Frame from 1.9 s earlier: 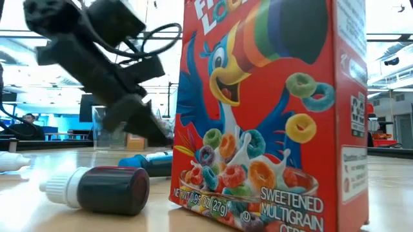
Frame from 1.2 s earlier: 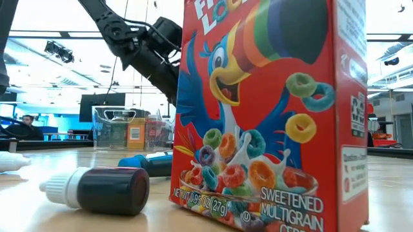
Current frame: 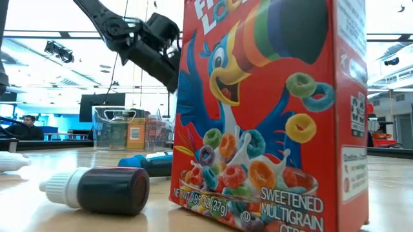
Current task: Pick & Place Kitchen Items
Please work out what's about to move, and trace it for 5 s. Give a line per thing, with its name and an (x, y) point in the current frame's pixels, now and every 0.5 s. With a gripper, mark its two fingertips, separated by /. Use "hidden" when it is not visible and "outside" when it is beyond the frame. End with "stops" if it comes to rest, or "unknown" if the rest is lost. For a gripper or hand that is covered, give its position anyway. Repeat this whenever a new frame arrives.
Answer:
robot's left gripper: (205, 100)/(207, 101) (170, 55)/(171, 54) (135, 40)/(135, 37) (135, 47)/(135, 44) (138, 55)/(138, 53) stops
robot's right gripper: (198, 44)/(200, 44) (195, 39)/(197, 43) (196, 16)/(199, 24) outside/(293, 32) outside outside outside outside (335, 86)/(333, 90) (218, 57)/(219, 58) (209, 104)/(209, 105)

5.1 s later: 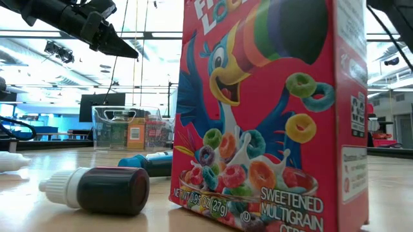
dark dropper bottle with white cap: (6, 161) (6, 161) (6, 161) (6, 161) (6, 161) (6, 161) (6, 161) (6, 161) (6, 161) (9, 161) (28, 159)
robot's left gripper: (138, 56)/(138, 55) (138, 57)/(138, 54) (138, 57)/(138, 54) (138, 51)/(136, 45) (136, 46)/(132, 37) (118, 44)/(103, 30) (95, 70)/(74, 51) (41, 153)/(14, 144) (33, 154)/outside (9, 159)/outside (42, 163)/(11, 166)
robot's right gripper: (210, 111)/(210, 111) (215, 122)/(215, 122) (212, 118)/(212, 118) (193, 75)/(193, 78) (167, 24)/(165, 34) (164, 14)/(161, 25) (166, 16)/(163, 27) (175, 28)/(171, 38) stops

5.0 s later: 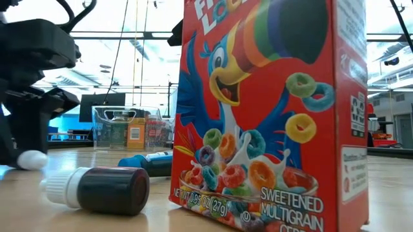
dark dropper bottle with white cap: (25, 159) (79, 150) (115, 143) hidden hidden hidden hidden hidden hidden hidden hidden
robot's left gripper: (40, 163)/(8, 166) (64, 160)/(54, 162) (143, 134)/(143, 136) (191, 102)/(193, 102) (199, 92)/(201, 91) (208, 130)/(210, 131) (207, 122)/(212, 122) (174, 65)/(174, 59) (118, 44)/(112, 31) (20, 38)/(3, 21) outside
robot's right gripper: (174, 27)/(170, 37) (174, 27)/(170, 37) (180, 33)/(180, 48) (248, 93)/(240, 98) (227, 39)/(222, 47) (218, 30)/(211, 36) (217, 32)/(210, 36) (215, 31)/(210, 36) (213, 27)/(208, 33) (211, 25)/(206, 31) (209, 24)/(205, 30)

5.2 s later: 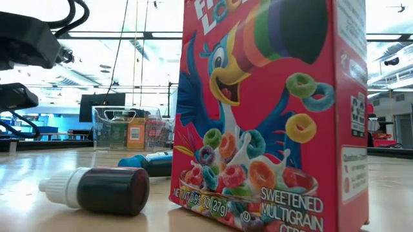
orange dropper bottle with white cap: hidden hidden (9, 157) (72, 152) (123, 148) (123, 148) (123, 148) (123, 148) (125, 148) (127, 149) (128, 149)
robot's left gripper: outside outside (3, 172)/outside (135, 133)/(136, 137) (175, 128)/(175, 129) (150, 124)/(149, 129) (110, 134)/(110, 143) (129, 136)/(130, 146) (129, 143)/(129, 151) (123, 150)/(121, 158) (133, 137)/(131, 142)

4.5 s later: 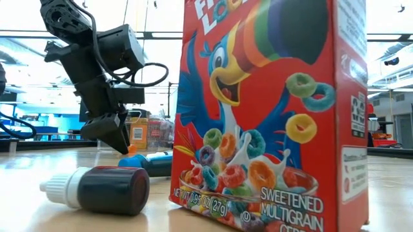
robot's left gripper: (123, 150)/(121, 158) (133, 137)/(131, 142) (132, 141)/(130, 149) (133, 146)/(131, 152) (152, 111)/(151, 120) (115, 116)/(126, 120) (100, 146)/(121, 147) (118, 148)/(140, 144) (115, 150)/(137, 147) stops

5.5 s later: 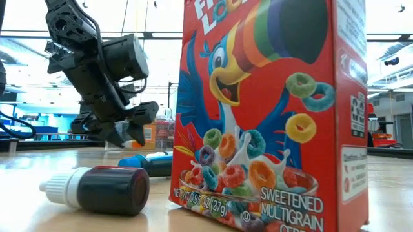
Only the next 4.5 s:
robot's left gripper: (124, 146)/(143, 144) (176, 117)/(191, 109) (200, 96)/(212, 92) (201, 106)/(206, 106) (198, 107)/(203, 109) (177, 67)/(182, 65) (138, 34)/(133, 23) (133, 49)/(128, 43) (135, 46)/(127, 45) (135, 46)/(128, 45)
robot's right gripper: (205, 18)/(201, 24) (205, 18)/(201, 24) (205, 18)/(201, 24) (205, 18)/(200, 24) (205, 18)/(200, 23) (200, 12)/(197, 19) (194, 3)/(192, 11) outside (203, 16)/(208, 23) (258, 23)/(265, 41)

